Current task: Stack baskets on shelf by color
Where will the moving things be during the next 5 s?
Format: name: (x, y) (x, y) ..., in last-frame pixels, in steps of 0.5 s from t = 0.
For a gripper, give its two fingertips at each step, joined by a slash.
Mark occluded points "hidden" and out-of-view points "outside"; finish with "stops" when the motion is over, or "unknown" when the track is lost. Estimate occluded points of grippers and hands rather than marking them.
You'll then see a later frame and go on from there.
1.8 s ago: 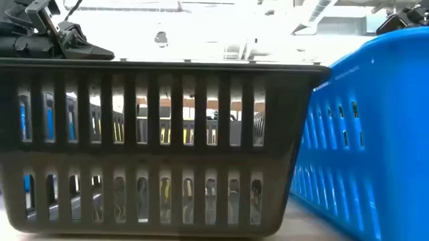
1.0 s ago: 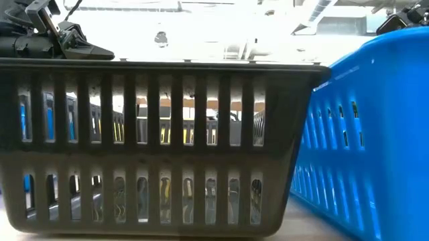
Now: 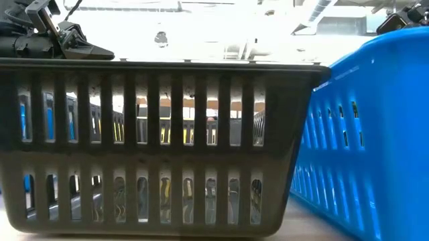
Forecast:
robot's left gripper: (113, 55)/(113, 55) (116, 59)/(116, 59) (119, 62)/(119, 62) (118, 38)/(118, 36) (112, 12)/outside outside (105, 1)/outside (112, 22)/outside (112, 28)/(110, 3) (111, 36)/(109, 13) (110, 37)/(109, 14)
robot's right gripper: (358, 57)/(344, 70) (359, 61)/(344, 68) (354, 37)/(342, 54) (357, 3)/(343, 23) outside outside (342, 22)/(343, 36) (353, 71)/(361, 79) (325, 97)/(317, 104) (342, 120)/(315, 120) (339, 143)/(325, 140)

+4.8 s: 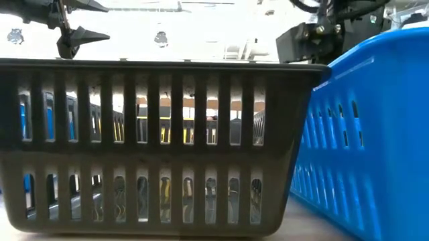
yellow plastic basket: hidden hidden (236, 17) (204, 27) (222, 59) hidden hidden hidden hidden hidden hidden
robot's left gripper: (110, 37)/(109, 14) (110, 37)/(109, 14) (110, 38)/(110, 16) (109, 42)/(109, 19) (109, 43)/(109, 20) stops
robot's right gripper: (348, 148)/(322, 143) (334, 137)/(331, 137) (278, 18)/(277, 18) (221, 34)/(221, 34) (238, 71)/(237, 71) (279, 70)/(278, 69) (284, 78)/(282, 78) (285, 79)/(281, 78) (314, 64)/(315, 64) (351, 129)/(354, 127) (361, 156)/(363, 153)

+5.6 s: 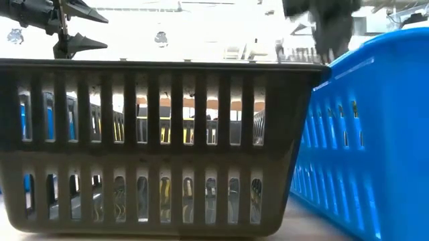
black plastic basket: (311, 70) (231, 12) (213, 40) (214, 69) (218, 74) hidden hidden hidden hidden hidden hidden
blue plastic basket: (372, 134) (372, 134) (372, 134) (372, 134) (372, 134) (372, 134) (372, 134) (372, 134) (370, 125) (359, 81) (347, 37)
robot's left gripper: (108, 46)/(109, 24) (108, 46)/(110, 25) (108, 47)/(110, 26) (108, 47)/(110, 26) (108, 47)/(110, 26) (108, 47)/(110, 26) (108, 45)/(109, 23) (106, 49)/(106, 27) (105, 52)/(105, 31) stops
robot's right gripper: (320, 53)/(320, 54) outside (233, 61)/(233, 61) (230, 79)/(230, 79) (232, 80)/(231, 80) (229, 72)/(226, 71) (261, 1)/(256, 15) (288, 5)/(277, 29) (322, 99)/(305, 113) (326, 149)/(318, 152) (318, 73)/(317, 74)

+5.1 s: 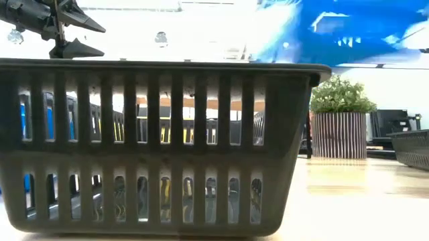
blue plastic basket: (345, 28) (251, 32) (175, 36) (172, 45) (171, 50) hidden hidden hidden hidden hidden hidden
black plastic basket: (416, 149) (416, 149) (416, 149) (416, 149) (416, 149) (416, 149) (416, 149) (416, 149) (416, 149) (415, 148) (383, 103)
robot's left gripper: (105, 54)/(106, 33) (105, 54)/(106, 33) (103, 58)/(106, 38) (102, 60)/(105, 41) stops
robot's right gripper: (295, 50)/(295, 50) (205, 0)/(205, 0) (179, 40)/(178, 40) (175, 48)/(175, 48) (172, 48)/(172, 46) (202, 24)/(203, 26) (269, 13)/(273, 24) (377, 61)/(378, 66) outside outside outside

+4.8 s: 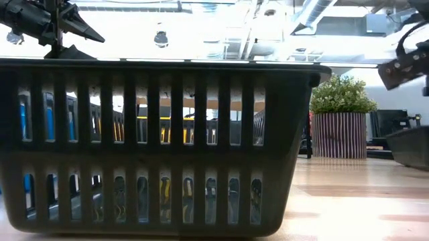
black plastic basket: (414, 147) (348, 53) (284, 47) (221, 47) (222, 53) (224, 57) (224, 66) (225, 70) hidden hidden hidden
robot's left gripper: (101, 62)/(105, 43) (101, 62)/(105, 43) (101, 63)/(106, 44) (101, 64)/(106, 45) (101, 63)/(106, 44) (101, 63)/(106, 44) (101, 63)/(106, 44) (101, 63)/(106, 44) (101, 63)/(106, 44) (101, 64)/(106, 45) (96, 70)/(102, 51)
robot's right gripper: outside (356, 25)/(356, 25) outside (224, 47)/(224, 47) (229, 55)/(229, 55) (230, 56)/(228, 55) (232, 55)/(229, 53) (226, 36)/(228, 38) (231, 60)/(232, 60) (238, 43)/(239, 45) (351, 23)/(347, 34)

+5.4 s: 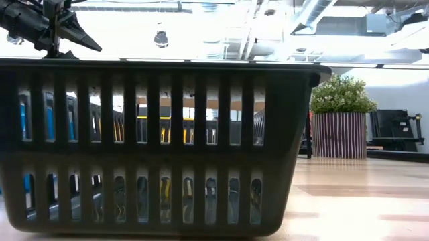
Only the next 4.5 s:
blue plastic basket: hidden hidden hidden hidden (306, 24) (256, 12) (194, 21) (177, 42) (175, 48) (167, 66)
robot's right gripper: outside outside outside outside (380, 20)/(379, 20) outside (188, 15)/(189, 15) (171, 45)/(171, 45) (173, 48)/(174, 48) (173, 49)/(174, 47)

